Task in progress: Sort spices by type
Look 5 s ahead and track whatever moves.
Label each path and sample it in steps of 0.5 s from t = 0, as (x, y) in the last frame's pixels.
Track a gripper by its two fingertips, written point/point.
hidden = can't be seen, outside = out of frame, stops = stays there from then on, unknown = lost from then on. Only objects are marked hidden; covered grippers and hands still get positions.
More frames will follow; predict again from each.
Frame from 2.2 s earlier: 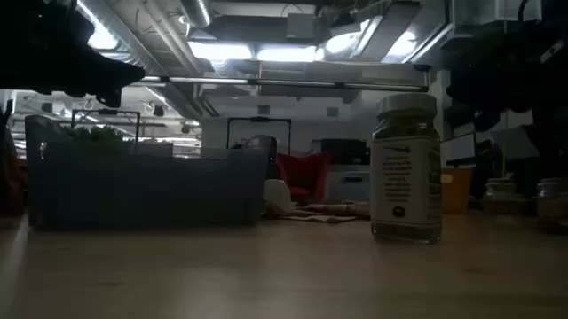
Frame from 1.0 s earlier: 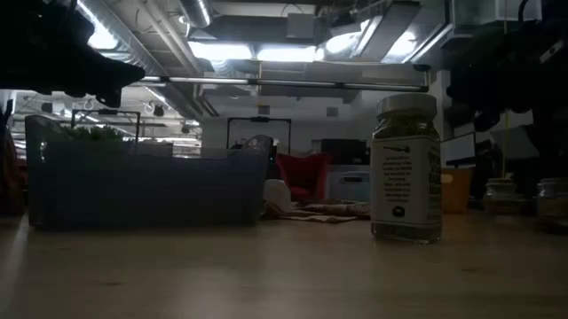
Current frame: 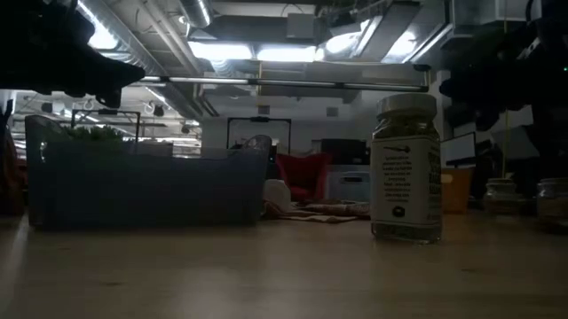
small dark spice bottle: hidden hidden hidden hidden hidden hidden hidden hidden (376, 130) (290, 80) (277, 125)
robot's right gripper: (437, 82)/(436, 85) (438, 68)/(433, 84) (439, 34)/(431, 59) (412, 53)/(411, 65) (397, 101)/(396, 101) (392, 130)/(393, 132) (395, 141)/(395, 144) (395, 155)/(395, 156) (363, 119)/(362, 123) (295, 53)/(298, 55) (266, 106)/(271, 105)

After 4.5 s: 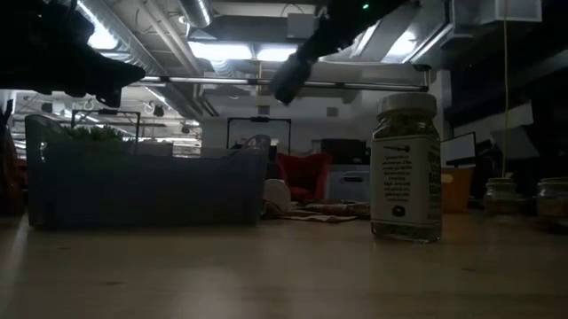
small dark spice bottle: (290, 80) (277, 125) (264, 169) stops
robot's left gripper: (143, 76)/(143, 76) (143, 76)/(143, 76) (143, 76)/(143, 76) (143, 76)/(143, 76) (143, 76)/(143, 76) (152, 49)/(152, 49) (138, 22)/(139, 19) (137, 12)/(152, 8) (158, 28)/(174, 28) (161, 98)/(175, 96) (163, 120)/(176, 115)
robot's right gripper: (295, 53)/(298, 55) (266, 106)/(271, 105) (259, 146)/(263, 147) (259, 149)/(263, 149) (258, 149)/(263, 148) (256, 132)/(261, 132) (255, 84)/(262, 85) (275, 34)/(283, 39) (287, 29)/(292, 37) (293, 24)/(296, 33) (294, 24)/(297, 34)

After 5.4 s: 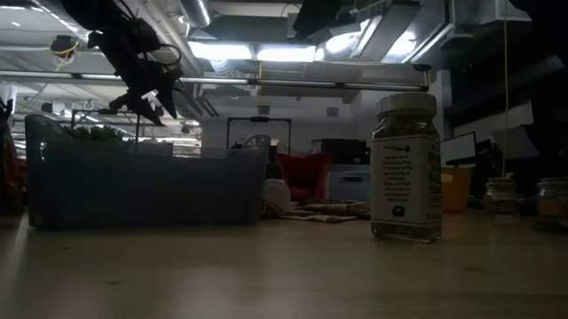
slim brown spice jar: hidden hidden hidden hidden hidden hidden hidden hidden (154, 163) (170, 142) (190, 135)
robot's left gripper: (163, 122)/(176, 116) (160, 131)/(175, 127) (155, 137)/(173, 134) (152, 141)/(169, 141) (148, 146)/(164, 150) (147, 147)/(163, 150) (145, 153)/(161, 158) (140, 169)/(154, 172) (144, 160)/(156, 162) (167, 129)/(178, 127) (194, 125)/(203, 119)
robot's right gripper: (294, 24)/(297, 34) (294, 24)/(297, 34) (300, 27)/(302, 37) (310, 29)/(312, 40) (312, 25)/(314, 36) (314, 25)/(315, 37) (316, 26)/(317, 38) (316, 26)/(317, 38) (330, 25)/(329, 37) outside/(370, 14) (382, 59)/(384, 69)

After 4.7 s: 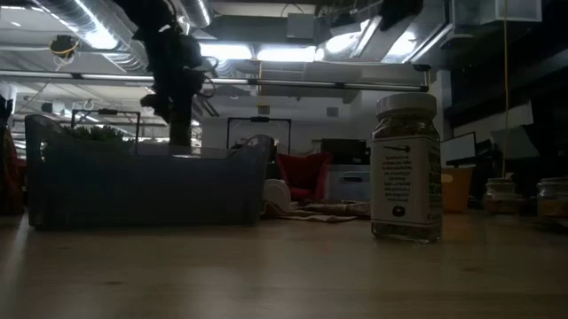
slim brown spice jar: (180, 133) (196, 136) (196, 149) (196, 162) (196, 169) (195, 154) (195, 138) (191, 144) (184, 163) (182, 172) (183, 174)
robot's left gripper: (179, 127)/(189, 122) (194, 132)/(203, 129) (195, 159)/(204, 157) (195, 164)/(206, 162) (189, 160)/(199, 158) (190, 144)/(200, 142) (192, 124)/(201, 120) (196, 141)/(206, 139) (182, 165)/(192, 163) stops
robot's right gripper: (379, 12)/(382, 26) (379, 86)/(379, 98) (359, 131)/(362, 141) (341, 161)/(346, 168) (331, 179)/(337, 184) (320, 178)/(327, 182) (314, 176)/(322, 177) stops

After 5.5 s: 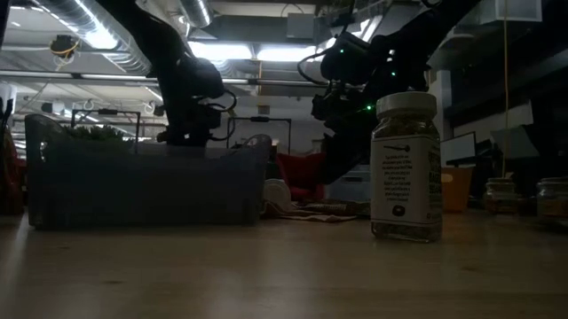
robot's left gripper: (192, 168)/(201, 167) (201, 164)/(210, 164) (204, 155)/(213, 154) (200, 147)/(209, 145) (209, 135)/(218, 133) stops
robot's right gripper: (315, 177)/(323, 177) (315, 177)/(323, 178) (317, 178)/(327, 181) (319, 200)/(331, 200) (320, 208)/(324, 208) (317, 197)/(318, 197) (315, 194)/(318, 195) (315, 196)/(319, 199) (319, 200)/(320, 201) (313, 187)/(314, 188) (311, 185)/(312, 188)

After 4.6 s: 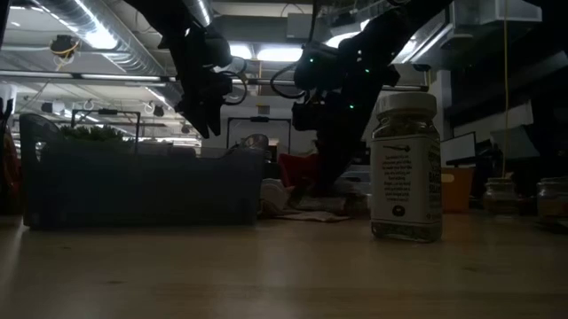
shiny spice packet: (328, 202) (330, 208) (330, 209) (330, 209) (330, 210) (330, 210) (332, 210) (333, 211) (336, 206) (333, 175) (330, 136)
robot's left gripper: (208, 135)/(217, 133) (208, 135)/(217, 133) (208, 135)/(217, 133) (208, 135)/(217, 133) (208, 135)/(217, 133) (208, 135)/(217, 133) (208, 135)/(217, 133) (208, 135)/(217, 133) (208, 135)/(217, 133) (208, 135)/(217, 133) (207, 113)/(215, 110)
robot's right gripper: (312, 187)/(314, 188) (312, 185)/(311, 187) (321, 184)/(316, 179) (311, 179)/(304, 175) (310, 208)/(304, 202) (307, 205)/(306, 204) (319, 192)/(313, 189) (344, 208)/(338, 204) (345, 216)/(341, 215) (337, 186)/(336, 186) (326, 133)/(325, 133)

